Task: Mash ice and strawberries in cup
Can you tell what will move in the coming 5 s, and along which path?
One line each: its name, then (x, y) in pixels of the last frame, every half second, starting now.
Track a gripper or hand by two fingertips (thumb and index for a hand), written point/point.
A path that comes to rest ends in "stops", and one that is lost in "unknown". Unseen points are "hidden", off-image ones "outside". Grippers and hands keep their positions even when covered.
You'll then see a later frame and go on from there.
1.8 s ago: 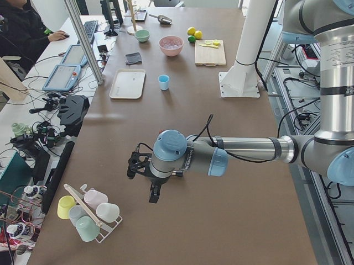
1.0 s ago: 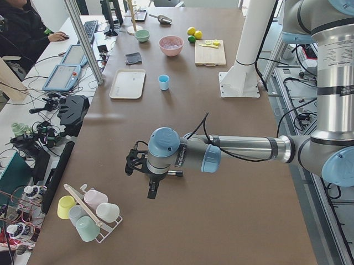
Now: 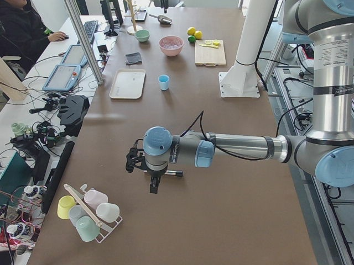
clear ice cube: (172, 46) (172, 46) (172, 46) (172, 46) (172, 46) (172, 46) (172, 46) (172, 46) (167, 46) (165, 57) (165, 67)
robot's right gripper: (165, 15)/(162, 10) (167, 32)/(163, 27) (169, 42)/(167, 36) (173, 47)/(170, 41) (174, 50)/(171, 44) (174, 50)/(172, 46) (173, 49)/(172, 47) (171, 48)/(170, 46) (166, 48)/(165, 46) (164, 57)/(164, 55) (166, 69)/(165, 67)

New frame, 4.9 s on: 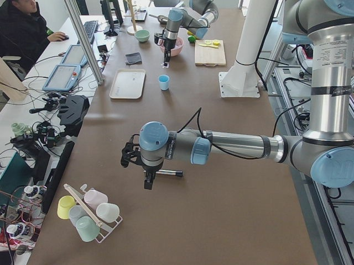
clear ice cube: (165, 66) (164, 71) (164, 76) hidden hidden hidden hidden hidden hidden hidden hidden
robot's right gripper: (165, 67)/(165, 65) (164, 76)/(163, 74) (164, 77)/(163, 76) (164, 78)/(163, 75) (165, 71)/(164, 65) (167, 49)/(165, 44) (170, 46)/(167, 40) (172, 50)/(169, 45) (171, 49)/(170, 47) (169, 47)/(169, 47) (170, 48)/(167, 44)

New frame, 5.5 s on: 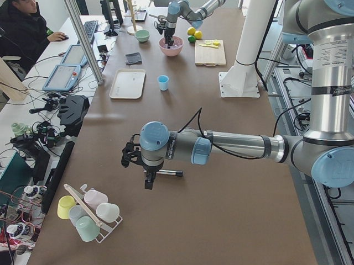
clear ice cube: (169, 47) (169, 47) (168, 47) (168, 47) (167, 52) (166, 57) (165, 63) (165, 69) (164, 75) hidden hidden
robot's left gripper: (150, 184)/(155, 164) (150, 184)/(155, 164) (151, 184)/(155, 164) (150, 184)/(154, 164) (150, 184)/(154, 164) (149, 183)/(154, 163) (149, 183)/(154, 163) (149, 183)/(154, 163) (149, 183)/(154, 163) (149, 183)/(153, 163) (147, 176)/(151, 156)
robot's right gripper: (169, 49)/(166, 45) (168, 50)/(166, 46) (168, 49)/(166, 46) (168, 49)/(167, 47) (166, 45)/(165, 43) (166, 52)/(165, 50) (165, 66)/(164, 64) (164, 75)/(164, 73) (164, 77)/(164, 75) (165, 78)/(164, 72) (163, 66)/(162, 60)

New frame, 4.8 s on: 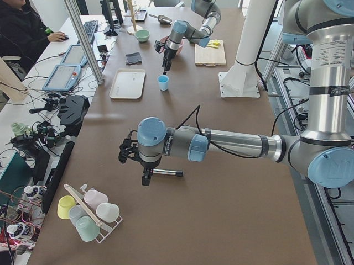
robot's left gripper: (148, 181)/(152, 161) (148, 168)/(152, 150) (150, 150)/(153, 135) (154, 143)/(156, 129) (154, 146)/(157, 132) (154, 142)/(157, 129) (157, 134)/(159, 122) (159, 136)/(161, 125) (160, 136)/(162, 127) (161, 133)/(162, 129) (156, 106)/(157, 102)
robot's right gripper: (164, 75)/(163, 68) (163, 54)/(161, 48) (165, 32)/(162, 27) (172, 13)/(169, 9) (178, 6)/(176, 2) stops

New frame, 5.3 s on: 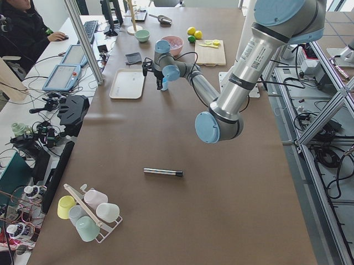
person's hand: (61, 35)/(67, 36) (61, 35)/(67, 36) (61, 35)/(67, 36) (61, 35)/(67, 36) (61, 35)/(67, 36) (61, 35)/(67, 36) (60, 34)/(65, 34) (60, 33)/(64, 33) (56, 34)/(59, 35) (52, 36)/(55, 37) (49, 36)/(52, 38)
robot's left gripper: (159, 90)/(159, 86) (166, 78)/(165, 74) (166, 78)/(166, 74) (165, 78)/(165, 74) (164, 79)/(163, 72) (164, 95)/(162, 84) (159, 131)/(160, 119) (158, 171)/(160, 157) (158, 179)/(161, 165) (160, 176)/(161, 171) (160, 176)/(161, 170)

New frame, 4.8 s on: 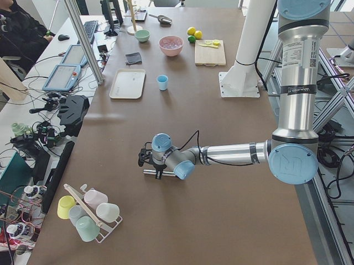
steel muddler with black tip: (163, 173) (163, 173) (162, 170) (160, 161) (148, 130) (135, 97) (132, 71) (143, 56) (148, 56) (151, 61) (152, 61)
robot's left gripper: (160, 176)/(161, 171) (160, 177)/(161, 169) (161, 176)/(162, 171) (158, 166)/(159, 162) (137, 139)/(139, 135) (118, 103)/(120, 99) (132, 66)/(134, 64) (144, 54)/(145, 52) (145, 59)/(146, 56) (148, 63)/(150, 60) (150, 63)/(151, 60)

